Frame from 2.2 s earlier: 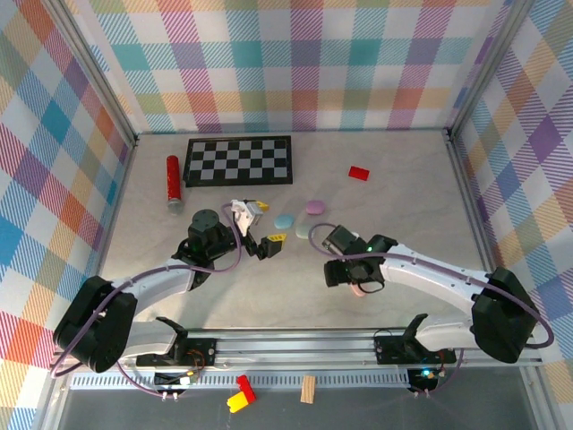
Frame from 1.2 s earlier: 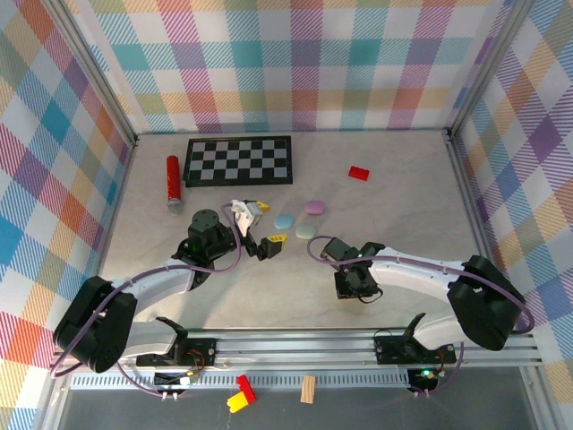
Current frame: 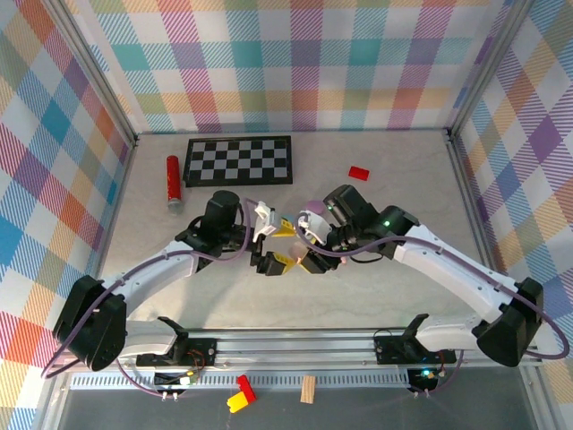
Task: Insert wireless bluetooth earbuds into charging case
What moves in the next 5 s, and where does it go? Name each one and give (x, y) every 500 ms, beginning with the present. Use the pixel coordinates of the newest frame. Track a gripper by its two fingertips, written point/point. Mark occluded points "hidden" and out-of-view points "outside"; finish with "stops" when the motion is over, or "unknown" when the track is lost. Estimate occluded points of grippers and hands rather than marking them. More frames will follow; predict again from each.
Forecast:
pink charging case: (299, 252) (295, 255) (295, 255) (299, 250) (301, 243) (301, 235) (296, 224) (291, 213) (286, 205) (283, 200) (282, 201)
robot's left gripper: (297, 234)/(295, 264) (298, 249)/(294, 269) (297, 255)/(295, 265) (300, 246)/(298, 257) (301, 240)/(300, 250) (300, 239)/(300, 249) (298, 229)/(299, 240) (287, 212)/(291, 222) (281, 207)/(286, 216) stops
robot's right gripper: (303, 259)/(307, 248) (300, 261)/(304, 251) (301, 261)/(305, 249) (304, 248)/(312, 228) (304, 240)/(316, 219) (312, 213)/(330, 196) (313, 213)/(331, 197) (346, 213)/(364, 217) (336, 235)/(350, 239) (331, 233)/(345, 235) (327, 235)/(339, 237)

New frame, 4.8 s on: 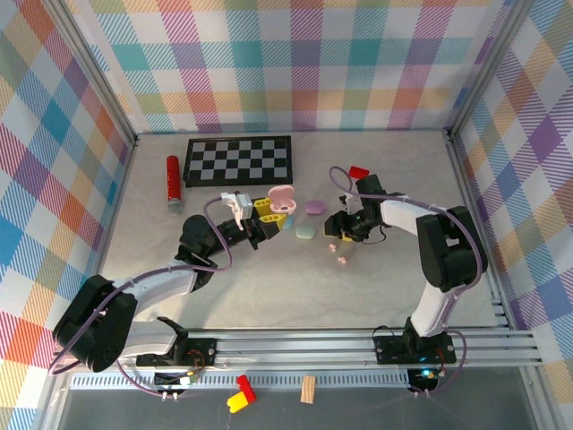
pink earbud: (333, 247) (333, 247) (332, 248) (332, 248) (332, 248) (330, 250) (328, 252) (328, 252) (327, 253) (330, 242) (333, 231)
robot's right gripper: (328, 233)/(340, 235) (328, 239)/(339, 241) (329, 244)/(337, 245) (331, 241)/(341, 242) (326, 240)/(335, 240) (328, 244)/(335, 245) (327, 246)/(333, 246) (326, 247)/(332, 247) (327, 247)/(331, 248) (341, 237)/(346, 238) (339, 224)/(345, 225)

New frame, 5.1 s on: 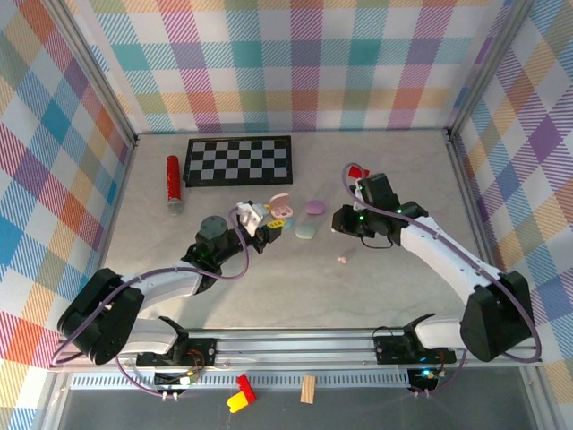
pink charging case: (280, 207) (286, 209) (291, 211) (296, 212) (295, 211) (294, 210) (294, 210) (293, 210) (291, 210) (278, 204) (251, 193)
pink earbud: (333, 229) hidden hidden hidden hidden hidden (297, 214) (297, 214) (295, 214) (283, 209) (257, 196)
robot's left gripper: (278, 210)/(285, 218) (293, 212)/(299, 221) (293, 212)/(300, 221) (293, 213)/(299, 222) (294, 212)/(300, 221) (293, 210)/(299, 219) (291, 212)/(297, 221) (290, 212)/(297, 222) (289, 212)/(295, 222) (275, 208)/(282, 216) (246, 195)/(254, 201)
robot's right gripper: (336, 220)/(341, 221) (301, 203)/(306, 203) (297, 207)/(301, 206) (295, 207)/(300, 206) (292, 207)/(299, 207) (307, 209)/(323, 208) (346, 241)/(361, 248) (336, 250)/(351, 257) (325, 257)/(340, 262) (322, 251)/(338, 253) (326, 247)/(339, 240)

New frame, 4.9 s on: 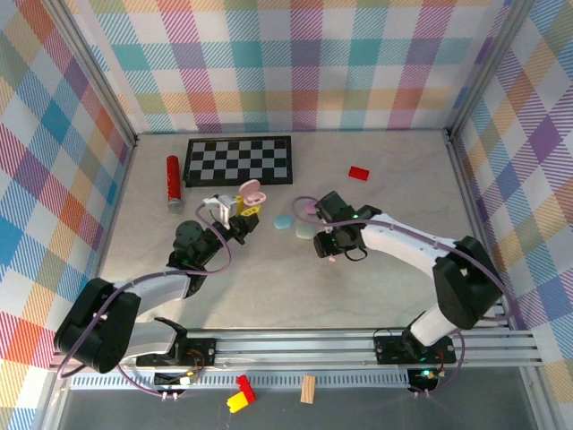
pink charging case: (252, 193) (243, 189) (244, 191) (244, 192) (252, 198) (270, 209) (286, 221) (291, 224) stops
pink earbud: (259, 197) (249, 193) (250, 194) (251, 196) (259, 203) (276, 216) (290, 229) (295, 233) stops
pink earbud: (332, 259) hidden hidden hidden hidden hidden hidden (294, 225) (292, 225) stops
robot's left gripper: (250, 198)/(259, 204) (241, 193)/(249, 200) (241, 195)/(250, 202) (241, 195)/(250, 202) (245, 200)/(253, 207) (261, 207)/(267, 216) (285, 223)/(288, 233) (290, 227)/(292, 237) stops
robot's right gripper: (324, 245)/(339, 239) (333, 256)/(340, 247) (332, 254)/(339, 247) (333, 254)/(338, 249) (330, 253)/(334, 248) (320, 230)/(325, 227) (305, 216)/(309, 214) (298, 219)/(302, 217) (297, 220)/(301, 218) (297, 221)/(302, 220) (300, 217)/(308, 214)

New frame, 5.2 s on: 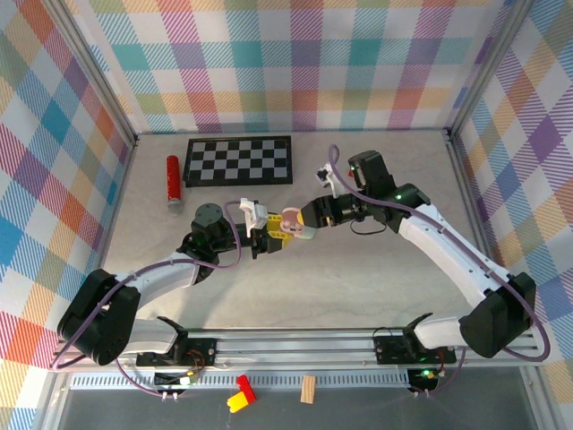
pink charging case: (292, 221) (292, 222) (292, 216) (292, 203) (301, 201) (315, 209) (329, 218) (333, 227) (337, 237) stops
robot's left gripper: (291, 224)/(293, 234) (291, 224)/(293, 235) (291, 217)/(293, 228) (290, 196)/(294, 207) (292, 194)/(296, 205) (289, 187)/(300, 219) (288, 217)/(299, 249) (288, 230)/(298, 261) (255, 207)/(278, 232) (188, 208)/(220, 216) (188, 210)/(219, 213)
robot's right gripper: (300, 214)/(311, 210) (290, 207)/(301, 202) (298, 205)/(310, 202) (301, 193)/(306, 201) (298, 188)/(299, 192) (309, 190)/(310, 194) (337, 212)/(339, 215) (341, 234)/(344, 237) (353, 221)/(374, 232) (384, 212)/(416, 214) (386, 208)/(416, 209)

